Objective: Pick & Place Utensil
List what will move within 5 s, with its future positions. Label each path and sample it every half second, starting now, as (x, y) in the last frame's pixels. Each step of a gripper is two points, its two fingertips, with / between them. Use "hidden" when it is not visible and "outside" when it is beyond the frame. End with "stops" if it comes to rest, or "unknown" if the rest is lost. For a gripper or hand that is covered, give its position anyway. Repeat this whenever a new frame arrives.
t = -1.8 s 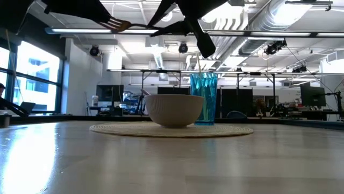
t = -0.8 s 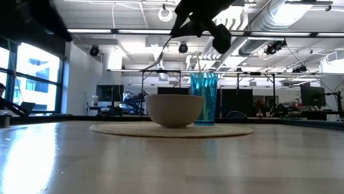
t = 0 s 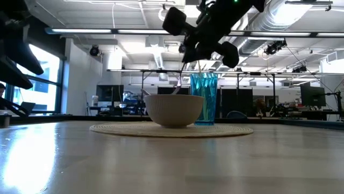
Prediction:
metal fork: (180, 79) (182, 83) (185, 78) (192, 69) (214, 47) (222, 47) (205, 69) (192, 88) (192, 94) (191, 99) (190, 102)
robot's left gripper: (42, 73)/(32, 86) (41, 74)/(31, 87) (34, 80)/(22, 93) (34, 81)/(22, 94) (32, 82)/(20, 95) (39, 78)/(28, 91) (54, 67)/(47, 79) (51, 70)/(43, 82) (54, 67)/(47, 79) stops
robot's right gripper: (184, 61)/(184, 61) (186, 68)/(186, 68) (189, 64)/(190, 64) (199, 47)/(199, 47) (218, 28)/(218, 28) (227, 36)/(227, 36) (206, 67)/(206, 67) (197, 75)/(197, 75) (200, 82)/(200, 82) (201, 87)/(201, 87) (201, 88)/(203, 90)

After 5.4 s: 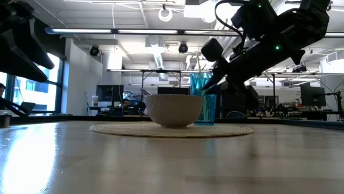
robot's left gripper: (54, 67)/(47, 79) (54, 67)/(47, 79) (54, 67)/(47, 79) (51, 69)/(43, 82) (44, 80)/(34, 90) (62, 70)/(61, 70) (139, 37)/(139, 37) (119, 7)/(119, 7) outside outside outside
robot's right gripper: (202, 89)/(204, 92) (201, 91)/(204, 94) (201, 94)/(206, 99) (198, 87)/(206, 95) (210, 53)/(215, 63) (235, 34)/(232, 43) (234, 34)/(231, 42) (240, 13)/(234, 22) outside outside outside

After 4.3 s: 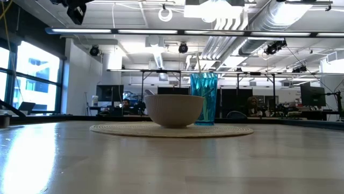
robot's left gripper: outside outside (86, 3)/(86, 3) (70, 6)/(70, 6) (90, 20)/(90, 20) (88, 31)/(88, 31) (84, 24)/(84, 24) (82, 46)/(82, 46) stops
robot's right gripper: outside outside (301, 1)/(289, 9) (297, 9)/(286, 16) stops

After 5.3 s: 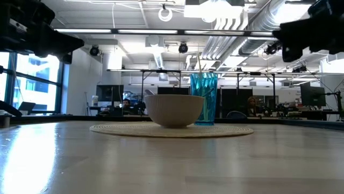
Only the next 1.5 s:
robot's right gripper: (281, 26)/(274, 31) (271, 35)/(267, 40) stops

